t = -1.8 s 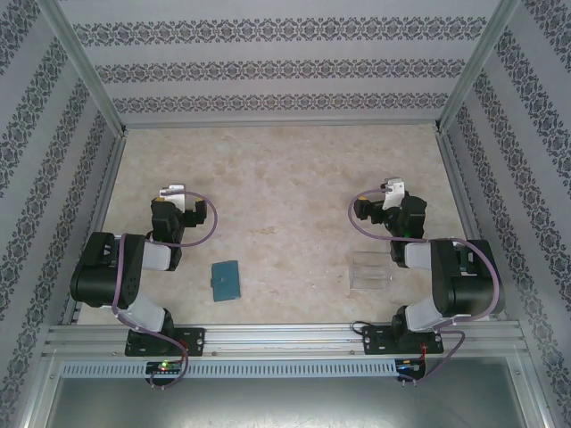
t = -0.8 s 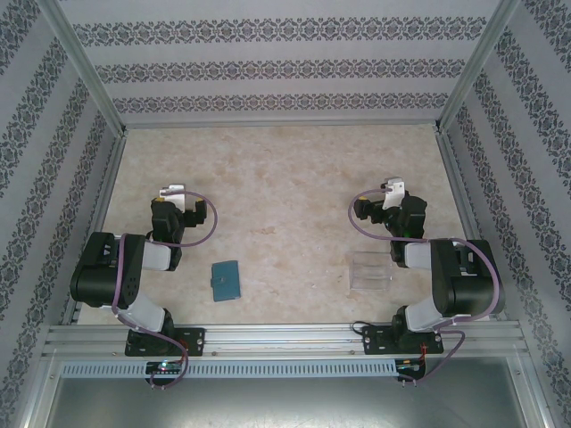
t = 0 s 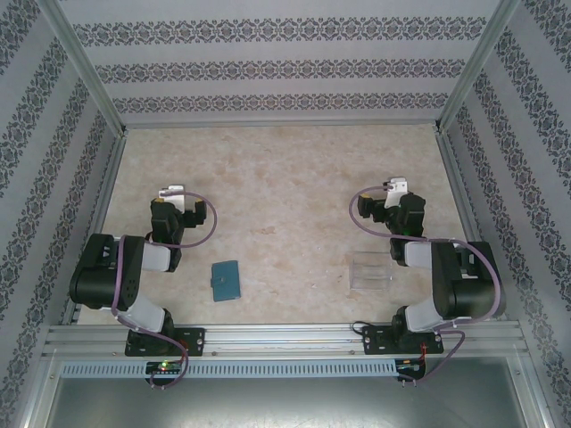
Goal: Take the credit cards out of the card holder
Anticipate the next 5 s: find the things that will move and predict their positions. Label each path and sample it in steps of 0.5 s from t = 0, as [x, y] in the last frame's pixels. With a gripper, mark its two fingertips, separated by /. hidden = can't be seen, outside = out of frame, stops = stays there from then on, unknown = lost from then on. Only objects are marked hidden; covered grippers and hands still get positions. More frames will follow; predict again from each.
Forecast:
clear acrylic card stand: [370, 270] [370, 270] [370, 270] [370, 270] [370, 270] [370, 271] [369, 271] [354, 254] [321, 227] [296, 206] [294, 202]
robot's left gripper: [168, 197]/[199, 197] [156, 184]/[189, 180] [159, 194]/[190, 185] [162, 209]/[194, 201] [159, 212]/[192, 205] [159, 212]/[192, 206] [159, 212]/[192, 206] [159, 212]/[192, 206] [159, 214]/[192, 208] stops
robot's right gripper: [362, 194]/[390, 190] [369, 185]/[393, 187] [356, 223]/[373, 226] [348, 248]/[358, 249] [347, 254]/[354, 255] [346, 260]/[352, 260] [348, 262]/[350, 262] [338, 248]/[339, 248] [297, 217]/[298, 217] [274, 197]/[274, 197] [275, 195]/[276, 195]

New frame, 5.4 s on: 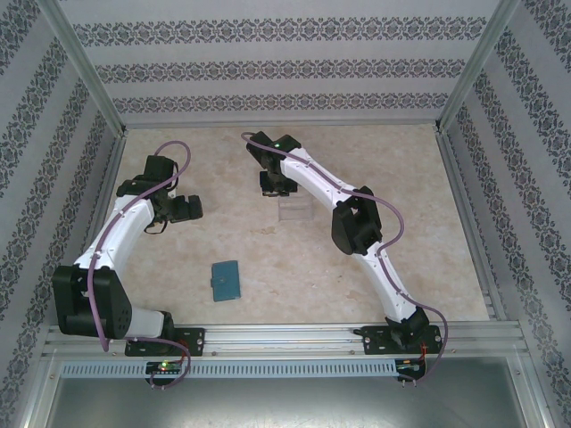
teal card holder: [226, 280] [226, 280] [226, 280] [226, 280] [227, 280] [239, 275] [268, 266] [283, 264] stops
robot's left gripper: [162, 217]/[195, 212] [165, 218]/[198, 212] [195, 241]/[227, 238] [207, 277]/[239, 271] [215, 283]/[242, 278] [222, 279]/[247, 275] [259, 267]/[284, 266] [271, 266]/[298, 266] [270, 262]/[299, 262] [258, 259]/[285, 259] [251, 257]/[275, 256]
robot's right gripper: [275, 195]/[278, 195] [274, 192]/[278, 192] [280, 195]/[285, 195] [291, 206]/[297, 206] [294, 209]/[300, 208] [294, 209]/[299, 208] [319, 212]/[324, 213] [332, 215]/[338, 215] [330, 215]/[335, 216] [310, 233]/[317, 234] [301, 251]/[308, 253]

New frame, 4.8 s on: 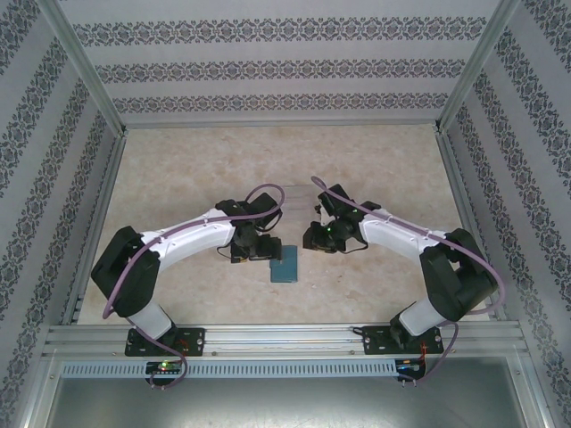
robot's left gripper: [249, 259]/[275, 258] [257, 256]/[278, 254] [260, 257]/[279, 255] [265, 258]/[281, 256] [270, 265]/[281, 263] [273, 266]/[280, 265] [279, 261]/[286, 261] [278, 263]/[287, 262] [279, 263]/[283, 263] [280, 262]/[282, 262] [274, 259]/[274, 260]
robot's right gripper: [303, 246]/[310, 248] [296, 253]/[303, 255] [289, 257]/[297, 260] [288, 259]/[294, 261] stops

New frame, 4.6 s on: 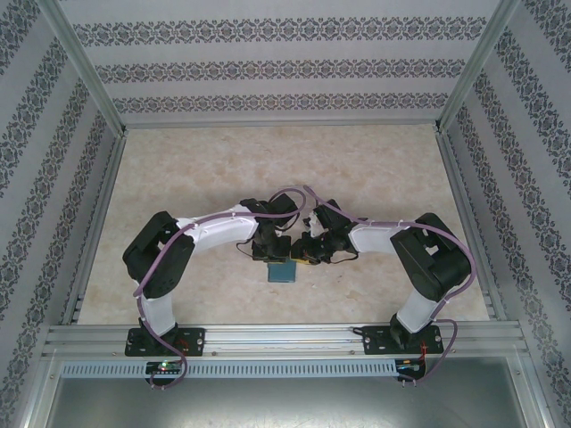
robot's left gripper: [279, 261]/[281, 261] [271, 259]/[271, 259] [274, 261]/[281, 261] [274, 264]/[285, 265] [271, 264]/[283, 265] [274, 263]/[279, 264] [276, 262]/[277, 262] [261, 258]/[261, 258] [258, 268]/[261, 268] [253, 264]/[270, 262] [257, 258]/[271, 257]
robot's right gripper: [289, 259]/[292, 261] [289, 259]/[292, 260] [289, 259]/[292, 260] [289, 259]/[292, 261] [289, 259]/[293, 261] [289, 259]/[293, 261] [289, 258]/[292, 260] [290, 259]/[294, 260] [288, 254]/[300, 257] stops

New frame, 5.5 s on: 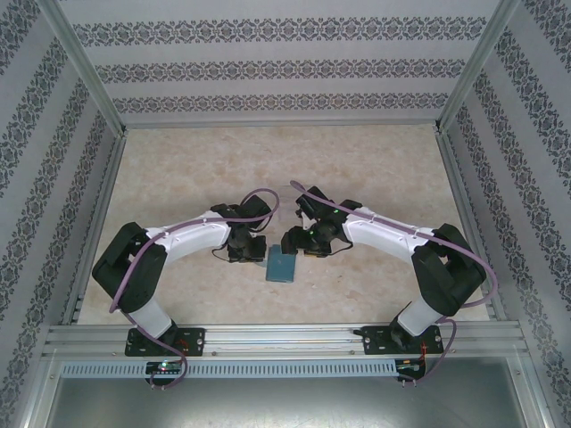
robot's left gripper: [256, 259]/[258, 259] [256, 271]/[256, 271] [258, 274]/[258, 274] [258, 274]/[259, 274] [258, 274]/[259, 274] [258, 274]/[259, 274] [258, 274]/[259, 274] [258, 274]/[258, 274] [255, 270]/[255, 270] [246, 262]/[246, 262] [237, 259]/[247, 254]
robot's right gripper: [283, 253]/[301, 255] [275, 253]/[295, 254] [268, 258]/[296, 255] [265, 254]/[293, 251] [267, 256]/[293, 253] [269, 254]/[295, 251] [277, 250]/[292, 248] [286, 249]/[287, 249] [287, 248]/[287, 248] [283, 240]/[283, 240] [276, 237]/[276, 237]

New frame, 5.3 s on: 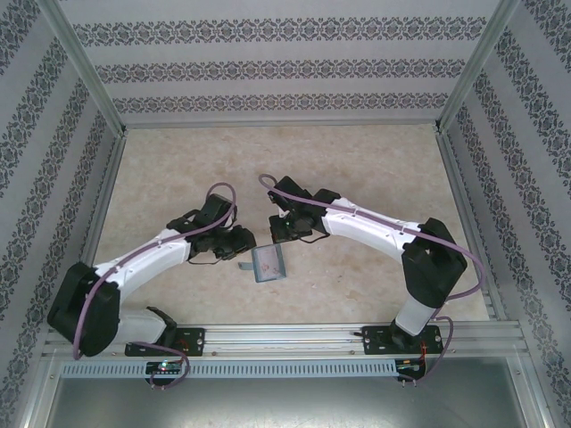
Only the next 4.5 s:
teal card holder: [269, 262] [271, 262] [273, 261] [274, 261] [275, 261] [276, 260] [277, 260] [275, 254] stops
robot's left gripper: [247, 249]/[254, 245] [269, 264]/[270, 263] [268, 263]/[270, 262] [275, 252]/[280, 251] [285, 265]/[289, 264] [286, 265]/[291, 264] [275, 249]/[278, 248] [253, 256]/[254, 256] [252, 261]/[253, 261] [251, 261]/[251, 260]
robot's right gripper: [274, 236]/[274, 236] [280, 239]/[280, 239] [287, 247]/[299, 245] [287, 245]/[302, 245] [293, 251]/[307, 255] [296, 254]/[302, 256] [294, 250]/[294, 251] [288, 244]/[289, 244] [288, 239]/[288, 240] [299, 248]/[309, 250]

